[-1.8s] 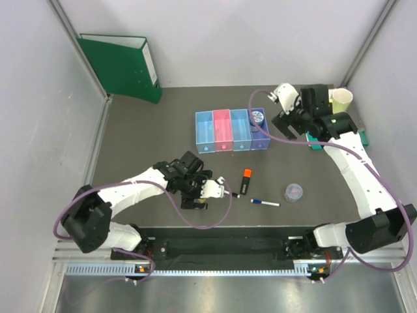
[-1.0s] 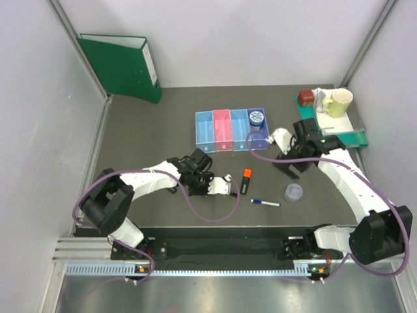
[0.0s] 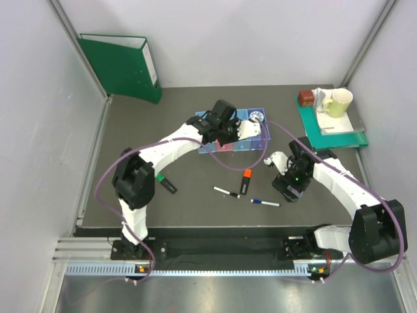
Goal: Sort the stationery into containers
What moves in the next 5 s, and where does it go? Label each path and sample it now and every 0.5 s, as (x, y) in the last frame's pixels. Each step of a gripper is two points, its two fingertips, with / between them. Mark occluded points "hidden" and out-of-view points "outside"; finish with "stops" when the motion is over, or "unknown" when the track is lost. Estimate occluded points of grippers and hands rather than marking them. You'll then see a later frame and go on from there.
clear round plastic tub: (294, 192) (293, 194) (303, 176) (310, 154) hidden (298, 112) hidden (240, 112) (240, 122) stops
robot's left gripper: (233, 135)/(234, 140) (247, 124)/(248, 128) (258, 122)/(259, 126) (258, 128)/(259, 134) (255, 121)/(258, 131) (231, 124)/(233, 135) (198, 157)/(199, 168) (172, 162)/(178, 170) (166, 175)/(174, 181) (162, 183)/(169, 188) (161, 182)/(168, 186)
robot's right gripper: (289, 200)/(300, 184) (290, 196)/(298, 186) (299, 184)/(308, 175) (306, 155)/(316, 146) (305, 141)/(316, 132) (294, 112)/(306, 104) (253, 106)/(262, 97) (236, 114)/(244, 105) (237, 129)/(244, 121) (235, 123)/(245, 110) (233, 120)/(245, 104)

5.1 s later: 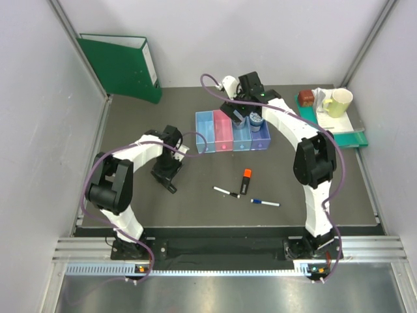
green-capped highlighter: (166, 183) (166, 181) (171, 172) (177, 163) (179, 161) (177, 162) (175, 162) (173, 163) (173, 164) (174, 162) (175, 159)
robot's left gripper: (160, 182)/(167, 186) (157, 182)/(164, 186) (161, 175)/(167, 179) (168, 158)/(173, 163) (180, 147)/(185, 152) (185, 161)/(189, 166) (179, 162)/(183, 166) (170, 160)/(176, 165) (168, 175)/(174, 178) (173, 168)/(180, 172) (172, 164)/(180, 168)
robot's right gripper: (233, 119)/(245, 103) (232, 118)/(245, 101) (233, 114)/(247, 97) (235, 117)/(248, 100) (236, 117)/(250, 99) (237, 117)/(250, 99) (243, 125)/(256, 107) (246, 160)/(263, 151) (238, 175)/(257, 173) (232, 184)/(251, 182) (232, 184)/(251, 182)

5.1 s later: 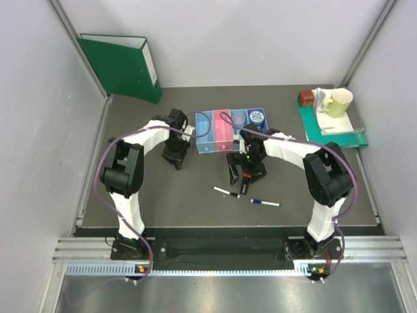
green-capped highlighter: (175, 158) (175, 158) (175, 158) (175, 157) (175, 156) (175, 154) (175, 153) (176, 153) (177, 152) (184, 141) (194, 117)
orange-capped highlighter: (246, 182) (246, 182) (246, 182) (245, 181) (245, 181) (244, 181) (243, 180) (242, 179) (242, 175) (239, 155) (233, 121)
robot's left gripper: (173, 164)/(180, 167) (165, 161)/(181, 169) (167, 163)/(181, 169) (171, 165)/(180, 169) (172, 165)/(179, 168) (163, 161)/(178, 167) (166, 159)/(181, 164) (174, 156)/(178, 157) (174, 156)/(179, 157) (181, 141)/(185, 142) (193, 118)/(197, 119)
robot's right gripper: (232, 184)/(251, 182) (231, 184)/(250, 182) (231, 184)/(250, 181) (236, 182)/(250, 179) (243, 180)/(248, 178) (241, 180)/(246, 178) (241, 180)/(246, 178) (239, 178)/(244, 176) (241, 174)/(246, 172) (237, 160)/(241, 157) (232, 117)/(236, 115)

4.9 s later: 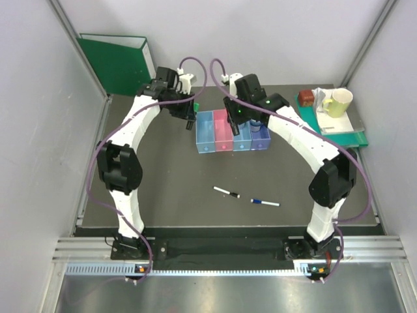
green-capped highlighter: (192, 117) (203, 121) (205, 129) stops
orange-capped highlighter: (233, 122) (235, 112) (231, 113) (222, 112) (206, 120) (204, 129) (202, 135) hidden hidden (202, 136) (202, 136)
robot's left gripper: (191, 119)/(195, 120) (201, 123)/(205, 123) (199, 122)/(211, 123) (185, 112)/(197, 114) (177, 142)/(188, 147) (177, 143)/(186, 151) (176, 141)/(183, 152) (199, 147)/(200, 163) (214, 170)/(210, 184) (219, 179)/(216, 192) (220, 179)/(217, 192)
robot's right gripper: (230, 120)/(235, 118) (233, 110)/(238, 108) (228, 109)/(233, 107) (222, 110)/(226, 108) (203, 120)/(207, 118) (201, 128)/(206, 126) (202, 129)/(216, 121) (260, 142)/(272, 125) (262, 194)/(269, 176) (273, 203)/(277, 186) (273, 202)/(277, 185)

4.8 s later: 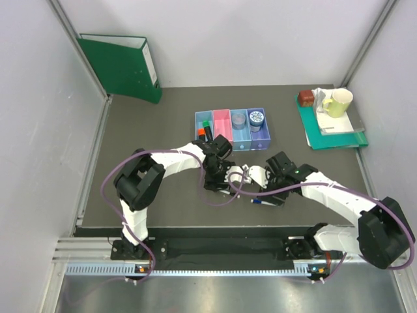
black-capped white marker: (227, 192) (227, 191) (228, 190) (217, 185) (207, 168) (207, 144) (218, 124) (222, 121) (222, 128) (223, 132) (223, 132)
blue-capped white marker: (265, 203) (265, 203) (265, 202) (265, 202) (265, 201) (265, 196) (264, 173) (262, 143) (257, 129) (246, 115) (229, 118)
robot's left gripper: (221, 179)/(217, 192) (221, 181)/(218, 192) (224, 188)/(224, 188) (207, 187)/(207, 187) (192, 179)/(192, 179) (199, 151)/(199, 151) (214, 125)/(214, 125) (220, 131)/(220, 131) (220, 130)/(223, 130) (214, 123)/(225, 122) (188, 118)/(203, 127)
robot's right gripper: (273, 201)/(278, 185) (274, 203)/(279, 187) (278, 205)/(283, 189) (271, 204)/(274, 187) (266, 205)/(267, 192) (265, 198)/(265, 198) (262, 172)/(262, 172) (266, 137)/(266, 137) (260, 127)/(260, 126) (246, 117)/(246, 117) (228, 108)/(228, 108)

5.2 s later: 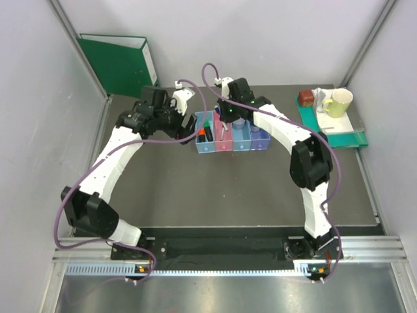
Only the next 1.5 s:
blue-capped white marker: (222, 119) (224, 128) (229, 130) (229, 130)
robot's left gripper: (180, 125)/(195, 137) (174, 123)/(191, 137) (169, 122)/(187, 135) (150, 128)/(171, 137)
robot's right gripper: (222, 118)/(222, 118) (220, 126)/(225, 124) (222, 113)/(241, 103) (274, 124)/(298, 108)

